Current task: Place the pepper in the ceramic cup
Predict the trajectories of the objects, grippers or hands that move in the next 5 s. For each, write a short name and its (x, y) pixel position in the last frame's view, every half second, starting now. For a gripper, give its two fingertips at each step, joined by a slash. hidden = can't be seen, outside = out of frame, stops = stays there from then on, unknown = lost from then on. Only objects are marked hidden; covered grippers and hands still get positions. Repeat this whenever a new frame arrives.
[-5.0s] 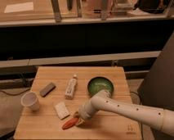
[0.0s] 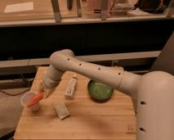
red pepper: (35, 99) (33, 101) (32, 102) (30, 103) (28, 104) (26, 105) (24, 106) (22, 107) (20, 108) (19, 109) (18, 111)
robot's right gripper: (42, 96)/(42, 95) (40, 97)/(39, 96) (37, 98)/(36, 97) (34, 99)/(34, 98) (31, 99)/(30, 99) (27, 101)/(27, 100) (27, 103)/(26, 101) (27, 105)/(24, 102) (28, 107)/(23, 101) (28, 107)/(23, 103) (29, 110)/(21, 103)

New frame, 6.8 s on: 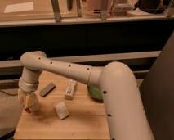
red pepper: (26, 106) (22, 106) (18, 105) (14, 104) (11, 103) (11, 102) (13, 99) (17, 96) (21, 93) (24, 92) (26, 92)
robot's right gripper: (23, 107)/(22, 106) (19, 107)/(18, 106) (15, 107)/(14, 106) (12, 107)/(10, 106) (8, 105)/(7, 104) (8, 103)/(7, 102) (11, 100)/(10, 99) (15, 96)/(14, 95) (19, 94)/(18, 93) (22, 93)/(21, 92) (24, 93)/(23, 92)

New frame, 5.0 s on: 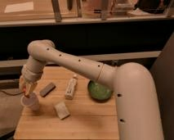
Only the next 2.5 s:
red pepper: (26, 92) (29, 93) (31, 93) (32, 93) (30, 94) (29, 95)
robot's right gripper: (24, 93)/(23, 92) (27, 93)/(26, 92) (29, 93)/(28, 92) (30, 93)/(29, 92) (30, 96)/(25, 91) (34, 100)/(21, 88)

